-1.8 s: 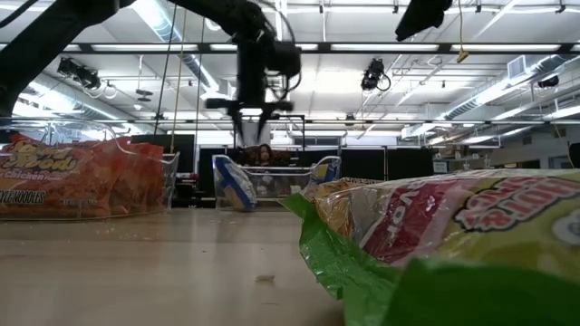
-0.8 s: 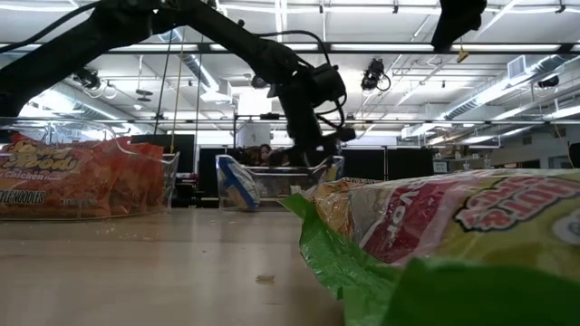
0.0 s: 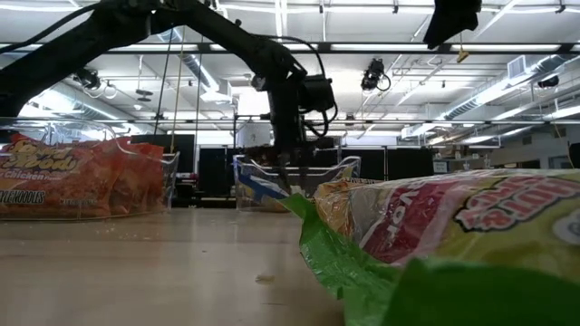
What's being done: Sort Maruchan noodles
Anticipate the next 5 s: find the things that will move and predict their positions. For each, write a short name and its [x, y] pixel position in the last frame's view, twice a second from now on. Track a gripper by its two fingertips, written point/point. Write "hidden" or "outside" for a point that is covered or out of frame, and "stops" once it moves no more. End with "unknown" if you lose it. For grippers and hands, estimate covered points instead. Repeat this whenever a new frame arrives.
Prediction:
clear plastic bin: [296, 183] [282, 183] [274, 183] stops
blue noodle packet: [266, 192] [249, 191] [239, 191] stops
blue noodle packet: [333, 187] [320, 187] [313, 187] stops
blue noodle packet: hidden hidden hidden hidden hidden hidden hidden [395, 113] [386, 92] [381, 105] [383, 108]
robot's left gripper: [290, 188]/[303, 187] [255, 187]/[264, 189] [284, 188]/[293, 189] [261, 103]/[269, 102] [214, 24]/[222, 22] [205, 10]/[213, 8] [211, 58]/[217, 58] [303, 74]/[315, 62] [353, 68]/[363, 34] [374, 80]/[378, 48] [376, 97]/[381, 64]
robot's right gripper: [425, 43]/[429, 49] [414, 47]/[419, 53] [429, 120]/[440, 121] [443, 179]/[456, 175] [455, 196]/[466, 190] [462, 197]/[473, 190] [450, 176]/[451, 176] [403, 92]/[403, 93] [393, 65]/[393, 65] [384, 84]/[384, 85] [384, 88]/[384, 88]

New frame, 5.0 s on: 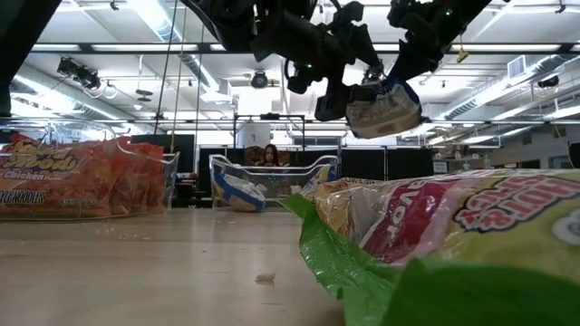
blue noodle packet: [383, 109] [379, 98] [382, 86] [383, 84] [358, 80] [316, 77] [273, 75] [267, 124] [276, 162] [279, 176] [284, 179]
robot's left gripper: [375, 96]/[380, 64] [374, 101]/[380, 68] [373, 99]/[381, 66] [378, 91]/[386, 71] [360, 80]/[368, 65] [282, 66]/[287, 58] [263, 70]/[259, 75] [266, 123]/[256, 130] [279, 163]/[267, 169] [290, 163]/[276, 173] [295, 161]/[282, 170]
robot's right gripper: [384, 88]/[384, 88] [382, 76]/[382, 76] [375, 66]/[375, 66] [373, 65]/[374, 70] outside/[418, 3] outside outside [367, 6]/[368, 10] [359, 16]/[360, 21] [358, 12]/[359, 18] [358, 11]/[359, 17]

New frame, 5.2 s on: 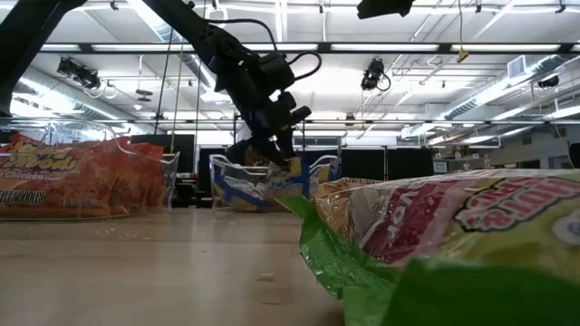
clear plastic bin: [274, 183] [279, 183] [280, 183] [284, 183] [288, 183] stops
blue noodle packet: [240, 192] [246, 193] [246, 193] [251, 193] [255, 194] stops
blue noodle packet: [315, 187] [322, 187] [323, 187] [326, 186] [330, 186] stops
blue noodle packet: [286, 179] [294, 181] [295, 183] [301, 184] [307, 184] [312, 185] stops
robot's left gripper: [297, 169]/[291, 173] [301, 167]/[299, 169] [311, 158]/[306, 165] [256, 172]/[263, 171] [272, 188]/[278, 188] [312, 174]/[318, 172] [279, 163]/[287, 158] [266, 169]/[273, 167] [278, 101]/[278, 92] [217, 55]/[215, 33] outside
robot's right gripper: [358, 11]/[359, 17] [358, 10]/[359, 18] [357, 10]/[359, 18] [356, 22]/[360, 29] [346, 31]/[350, 38] [343, 29]/[347, 37] [353, 43]/[358, 52] [358, 63]/[364, 74] [363, 60]/[363, 73] [490, 149]/[474, 151] [485, 201]/[478, 199]

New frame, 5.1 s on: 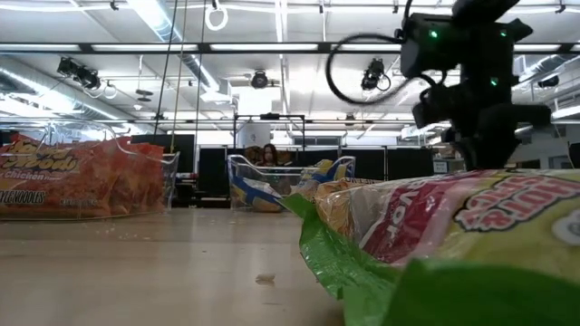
blue noodle packet: hidden [365, 54] hidden hidden hidden hidden [289, 59] [280, 41] [276, 19] [280, 24] [277, 32]
robot's left gripper: outside [237, 38]/[244, 28] outside outside outside outside [264, 40]/[267, 20] [268, 52]/[267, 18] [279, 30]/outside [291, 35]/[287, 8] [284, 36]/[284, 27]
robot's right gripper: [480, 196]/[477, 196] [376, 52]/[376, 53] outside outside outside outside [299, 42]/[299, 41] [290, 28]/[290, 28] [288, 8]/[288, 7] [288, 9]/[288, 6] outside

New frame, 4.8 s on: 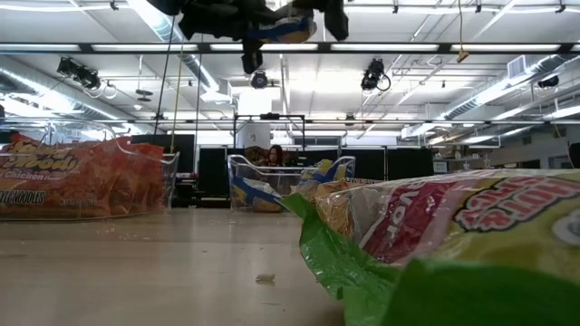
blue noodle packet: [283, 26] [263, 66] [275, 135] [280, 161] [283, 173] [287, 177] [290, 180] [285, 179] [278, 182] stops
robot's left gripper: [289, 36]/[288, 23] [266, 67]/[269, 63] [272, 133]/[277, 131] [273, 166]/[279, 165] [277, 179]/[287, 177] [269, 171]/[289, 166] [289, 188]/[300, 185] [286, 190]/[291, 189] [277, 186]/[286, 185] [234, 164]/[249, 166] [233, 179]/[247, 181]
robot's right gripper: [292, 5]/outside [328, 2]/outside [338, 46]/[349, 45] [342, 60]/[351, 63] [345, 61]/[352, 67] [349, 65]/[354, 71] [349, 66]/[355, 72] [346, 62]/[352, 69] stops

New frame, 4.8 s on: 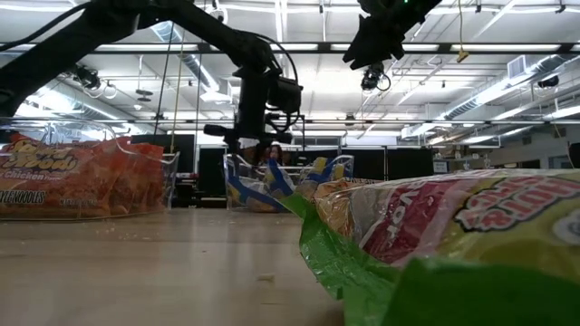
clear plastic bin: [289, 183] [285, 183] [282, 183] [275, 183] stops
blue noodle packet: [255, 193] [247, 188] [240, 184] [247, 178] [230, 183] stops
blue noodle packet: [333, 185] [330, 185] [327, 185] [321, 185] stops
blue noodle packet: [313, 183] [310, 183] [307, 183] [300, 183] stops
blue noodle packet: [279, 183] [276, 183] [273, 184] [267, 185] [261, 187] stops
robot's left gripper: [237, 173]/[251, 175] [233, 186]/[245, 188] [235, 168]/[236, 168] [257, 161]/[261, 161] [260, 145]/[271, 145] [259, 88]/[267, 87] [238, 54]/[244, 54] [229, 26]/[234, 25] [231, 10]/[237, 6] outside outside
robot's right gripper: [344, 61]/[351, 68] [344, 62]/[352, 68] [347, 66]/[355, 72] [349, 69]/[357, 75] [385, 90]/[391, 94] [491, 138]/[506, 139] [536, 193]/[561, 183] [546, 204]/[550, 202] [496, 85]/[496, 85] outside outside

